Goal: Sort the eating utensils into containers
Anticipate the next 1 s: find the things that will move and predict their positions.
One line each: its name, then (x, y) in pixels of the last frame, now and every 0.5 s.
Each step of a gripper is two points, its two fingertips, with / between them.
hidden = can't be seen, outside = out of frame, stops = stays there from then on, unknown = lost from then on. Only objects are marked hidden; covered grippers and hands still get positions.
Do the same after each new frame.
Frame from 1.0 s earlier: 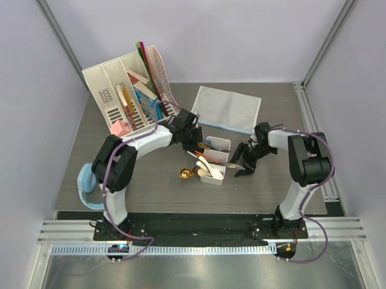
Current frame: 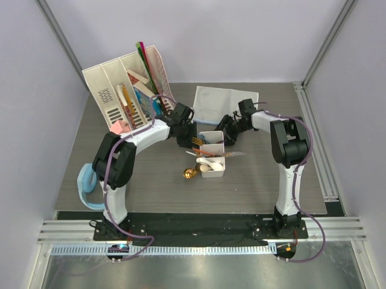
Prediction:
robot's left gripper: (193, 147)/(198, 147) (179, 141)/(185, 141) (157, 120)/(166, 118)
robot's right gripper: (210, 136)/(217, 145) (214, 129)/(221, 137) (227, 114)/(238, 120)

